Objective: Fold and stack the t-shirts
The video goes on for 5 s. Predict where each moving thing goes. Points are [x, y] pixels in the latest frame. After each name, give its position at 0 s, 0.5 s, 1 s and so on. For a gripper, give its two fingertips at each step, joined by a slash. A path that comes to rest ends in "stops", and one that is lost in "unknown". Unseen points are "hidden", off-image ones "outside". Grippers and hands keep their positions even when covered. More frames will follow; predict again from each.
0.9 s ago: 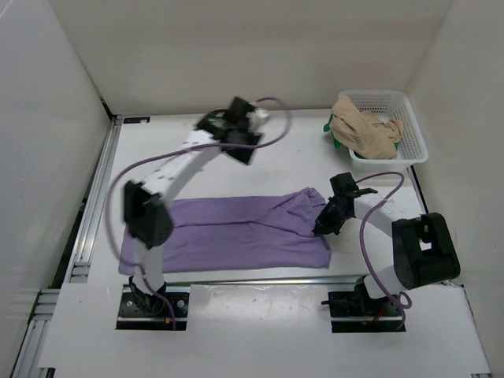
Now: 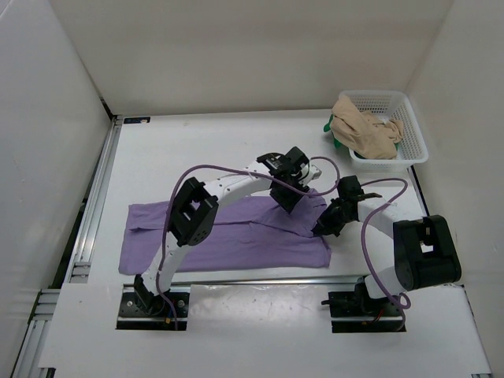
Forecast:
robot's left gripper: [284, 206]/[290, 212] [277, 204]/[284, 210] [279, 214]/[279, 214] [273, 209]/[273, 209] [258, 237]/[258, 237] [253, 246]/[256, 249] [242, 251]/[246, 255] [155, 200]/[164, 201] [127, 212]/[136, 211] [123, 213]/[132, 211] [116, 210]/[129, 208]
robot's right gripper: [312, 232]/[312, 232] [312, 232]/[312, 232] [312, 232]/[312, 232] [313, 225]/[313, 225] [314, 247]/[314, 247] [315, 253]/[315, 253] [313, 247]/[317, 248] [306, 193]/[314, 195] [317, 193]/[317, 193] [314, 187]/[321, 189] [296, 197]/[296, 197]

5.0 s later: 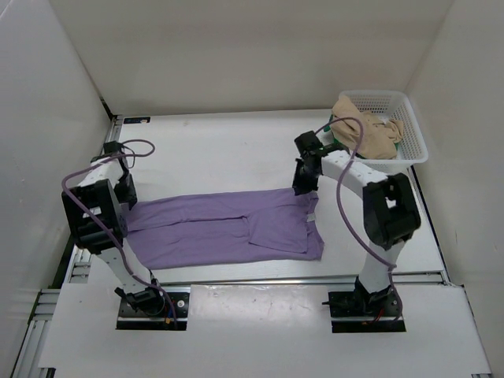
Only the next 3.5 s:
purple t-shirt: [224, 228] [209, 212] [202, 205] [200, 205] [198, 204] [201, 199] [204, 194] [206, 190]
robot's left gripper: [117, 211]/[129, 208] [100, 208]/[116, 204] [102, 218]/[118, 213] [103, 221]/[120, 216] [98, 227]/[115, 219] [97, 210]/[113, 203] [83, 198]/[105, 187] [76, 218]/[107, 202]
robot's right gripper: [297, 194]/[297, 194] [275, 174]/[275, 174] [263, 141]/[270, 145] [280, 177]/[292, 190] [281, 175]/[281, 175] [268, 115]/[274, 127] [259, 126]/[278, 140] [238, 218]/[262, 223]

